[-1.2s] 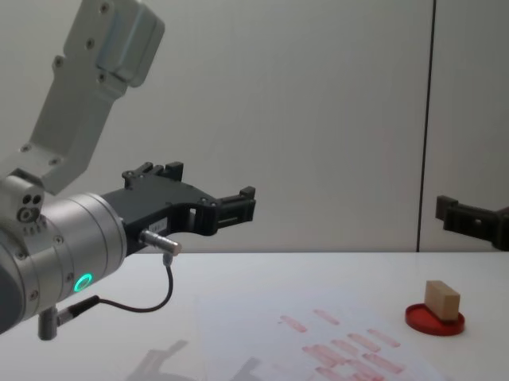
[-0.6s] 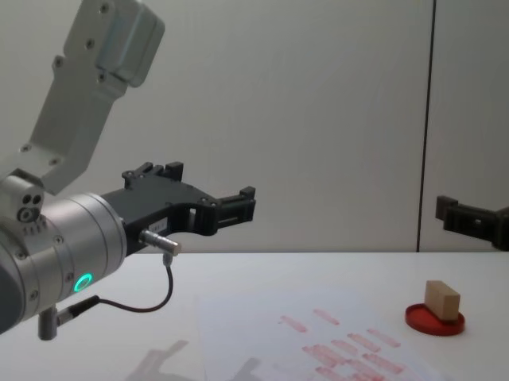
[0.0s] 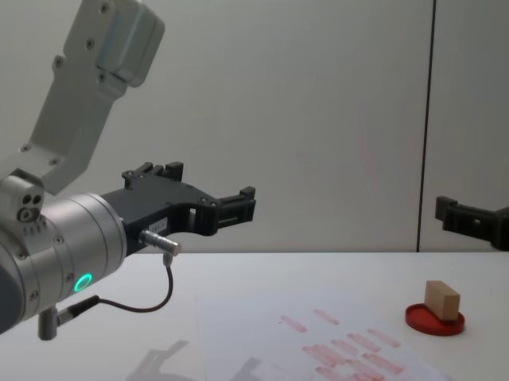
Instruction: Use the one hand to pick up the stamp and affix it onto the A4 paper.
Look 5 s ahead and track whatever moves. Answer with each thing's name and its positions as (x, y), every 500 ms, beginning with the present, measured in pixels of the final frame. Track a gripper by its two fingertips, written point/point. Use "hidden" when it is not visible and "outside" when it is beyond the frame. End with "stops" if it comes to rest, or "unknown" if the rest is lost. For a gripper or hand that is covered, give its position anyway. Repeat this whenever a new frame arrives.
wooden block stamp: (442, 301) (442, 301) (442, 301) (442, 301) (442, 301) (439, 301) (440, 305) (443, 311) (434, 291) (413, 232) (380, 216)
round red ink pad: (435, 319) (435, 319) (435, 319) (435, 319) (435, 319) (432, 320) (434, 322) (437, 326) (430, 319) (424, 316) (424, 317)
right gripper: (441, 209)/(507, 209) (441, 214)/(507, 214) (433, 239)/(502, 236) (421, 266)/(489, 264) (415, 286)/(476, 284) (421, 294)/(450, 292) (425, 299)/(446, 298) (428, 306)/(448, 304) (420, 285)/(441, 283) (400, 225)/(422, 223) (367, 210)/(389, 207)

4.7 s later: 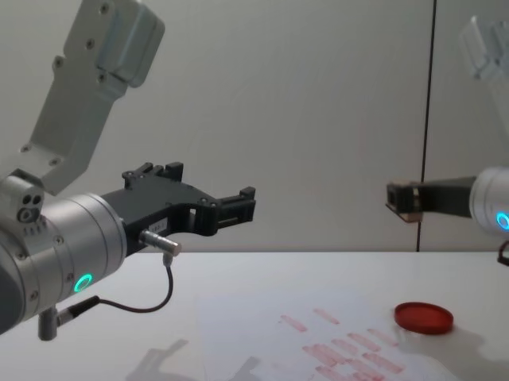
wooden block stamp: (404, 202) (364, 225) (324, 291) (315, 310) (313, 319) (315, 319) (318, 302) (334, 250) (381, 224) (419, 228) (433, 276)
white paper with red marks: (306, 341) (306, 341) (306, 341) (305, 344) (306, 347) (309, 346) (313, 341) stops
right gripper: (391, 195)/(414, 194) (351, 219)/(372, 217) (309, 287)/(330, 284) (300, 305)/(322, 302) (298, 316)/(319, 312) (300, 320)/(321, 316) (304, 306)/(325, 302) (321, 252)/(342, 250) (367, 227)/(388, 225) (405, 232)/(426, 230) (417, 271)/(444, 269)

